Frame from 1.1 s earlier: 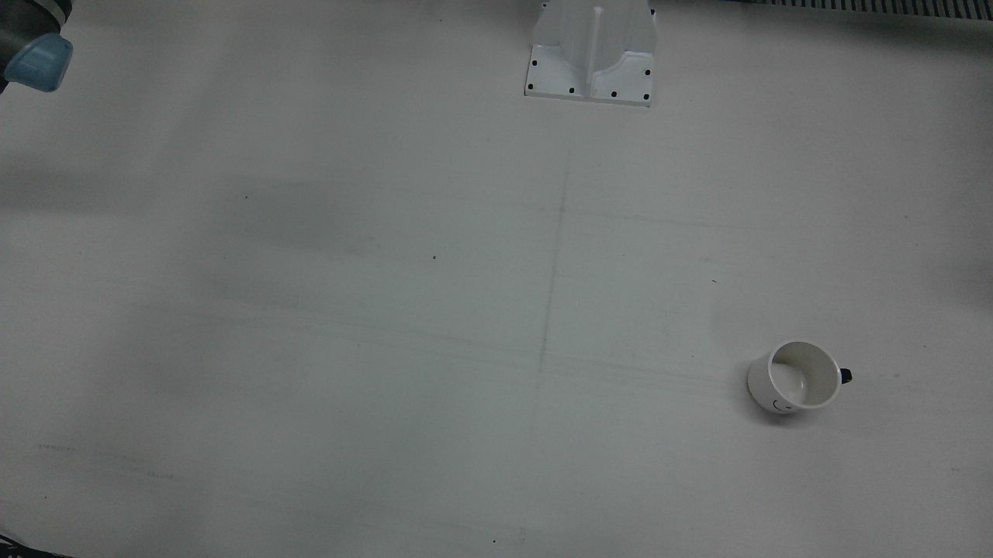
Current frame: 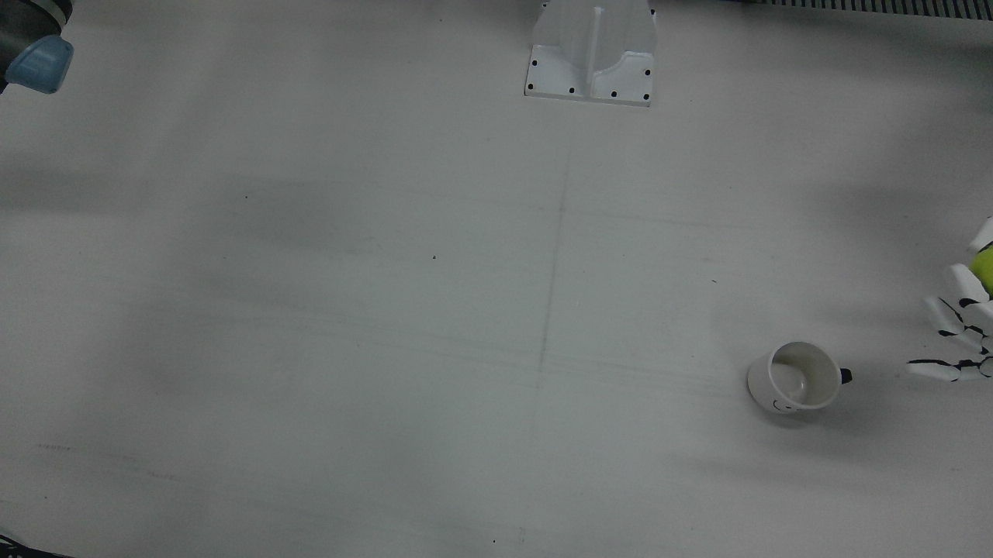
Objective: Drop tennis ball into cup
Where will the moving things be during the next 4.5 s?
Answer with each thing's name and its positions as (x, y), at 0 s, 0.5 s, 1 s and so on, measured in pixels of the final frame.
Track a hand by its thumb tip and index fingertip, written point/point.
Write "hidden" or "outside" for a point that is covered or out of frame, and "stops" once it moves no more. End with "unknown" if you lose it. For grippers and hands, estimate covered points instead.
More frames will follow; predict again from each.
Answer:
yellow tennis ball: (991, 271) (858, 287) (786, 306) (807, 330) (828, 354) (821, 364) (812, 372) (806, 377) (821, 371) (797, 380)
five-fingered robot hand: (970, 250)/(951, 267) (831, 263)/(815, 277) (758, 281)/(743, 294) (778, 304)/(766, 319) (799, 328)/(789, 345) (806, 328)/(788, 373) (811, 325)/(784, 401) (818, 323)/(782, 425) (826, 326)/(791, 426) outside

